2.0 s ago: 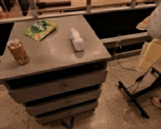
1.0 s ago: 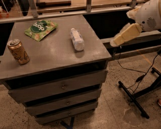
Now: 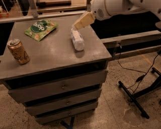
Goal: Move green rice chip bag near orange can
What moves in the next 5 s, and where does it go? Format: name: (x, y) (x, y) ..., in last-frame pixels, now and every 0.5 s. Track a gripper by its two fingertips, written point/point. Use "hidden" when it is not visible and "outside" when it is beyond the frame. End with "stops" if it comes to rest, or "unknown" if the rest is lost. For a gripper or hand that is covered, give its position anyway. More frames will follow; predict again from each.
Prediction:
robot gripper: (73, 27)/(91, 2) (73, 29)/(91, 4) (70, 32)/(88, 8) (66, 33)/(83, 10) (64, 30)/(80, 9) (62, 27)/(78, 8) (58, 25)/(74, 8) (53, 24)/(69, 8) (48, 25)/(64, 10) (43, 28)/(59, 14) (38, 28)/(55, 15)

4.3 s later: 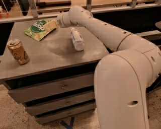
green rice chip bag: (41, 30) (41, 30) (41, 30) (41, 30) (41, 30) (41, 30) (40, 29) (38, 29) (36, 29) stops
robot gripper: (45, 28)/(60, 14) (40, 28)/(56, 15) (38, 28)/(54, 15) (36, 29)/(52, 16) (35, 31)/(51, 17) (35, 34)/(50, 20) (35, 36)/(49, 21) (39, 34)/(50, 22) (47, 27)/(54, 21) (51, 23)/(57, 19) (48, 23)/(57, 18)

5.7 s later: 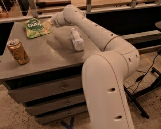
green rice chip bag: (36, 29) (36, 29) (36, 29) (36, 29) (36, 28) (36, 28) (36, 27) (36, 26) (38, 26) (43, 25) (46, 25)
robot gripper: (42, 25)/(54, 16) (39, 29)/(52, 17) (36, 32)/(50, 18) (34, 35)/(48, 19) (34, 37)/(48, 20) (36, 34)/(46, 22) (37, 33)/(45, 25) (39, 30)/(43, 26) (41, 29)/(45, 26) (44, 27)/(48, 23) (47, 25)/(51, 22)

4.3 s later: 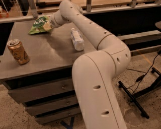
green rice chip bag: (42, 25) (45, 25) (48, 27) (52, 30) (56, 33) (54, 36) (50, 39) (46, 42) (45, 43) (45, 45) (46, 47)
robot gripper: (44, 27)/(47, 24) (46, 26)/(50, 23) (49, 28)/(53, 24) (53, 31)/(57, 27) (57, 35)/(61, 30) (56, 37)/(59, 33) (52, 40)/(56, 35) (49, 43)/(52, 38) (47, 44)/(51, 39) (46, 47)/(51, 38) (44, 52)/(55, 34)

